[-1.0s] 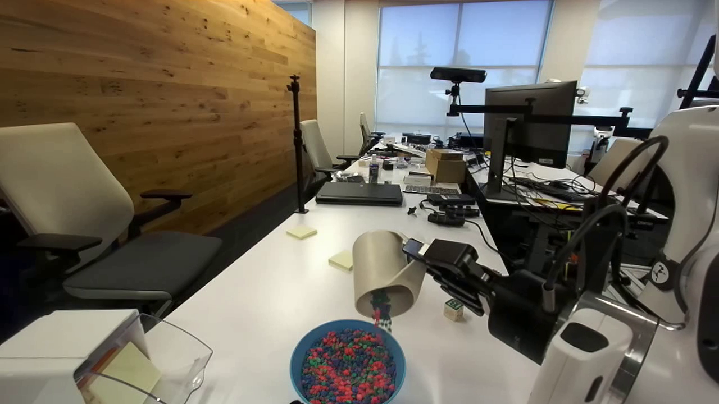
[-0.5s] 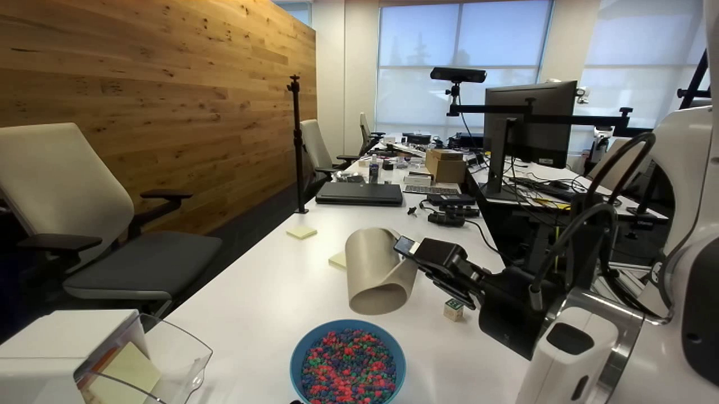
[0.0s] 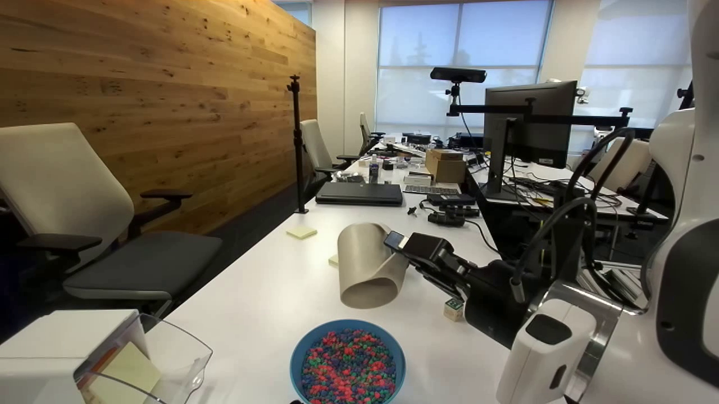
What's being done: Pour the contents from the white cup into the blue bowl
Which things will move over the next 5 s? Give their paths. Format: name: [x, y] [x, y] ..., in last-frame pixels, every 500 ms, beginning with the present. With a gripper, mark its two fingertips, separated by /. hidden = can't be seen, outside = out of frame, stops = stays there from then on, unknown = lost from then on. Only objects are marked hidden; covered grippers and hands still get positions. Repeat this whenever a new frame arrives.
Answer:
white cup: [368, 265] [375, 249] [381, 233] [392, 231] [402, 235] [397, 247] [391, 260] [384, 261] [378, 258] [379, 270] [381, 278]
gripper: [389, 239]/[396, 249] [392, 224]/[395, 238] [412, 211]/[412, 227] [425, 210]/[422, 226] [434, 226]/[429, 240] [434, 244]/[426, 257] [424, 266]/[413, 274] [410, 271]/[397, 275] [402, 272]/[389, 273] [402, 287]/[389, 288] [404, 294]/[392, 296]

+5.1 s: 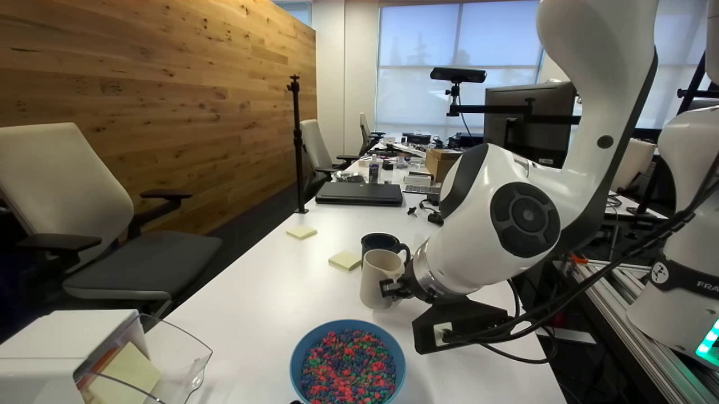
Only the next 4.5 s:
white cup: [381, 279] [379, 285] [380, 290] [382, 293] stops
gripper: [405, 294]/[392, 296] [402, 299]/[389, 301] [403, 303]/[391, 306] [405, 305]/[393, 308] [411, 301]/[383, 310] [415, 292]/[375, 303] [420, 261]/[378, 269] [442, 202]/[400, 209] [436, 182]/[394, 188] [431, 194]/[395, 201]

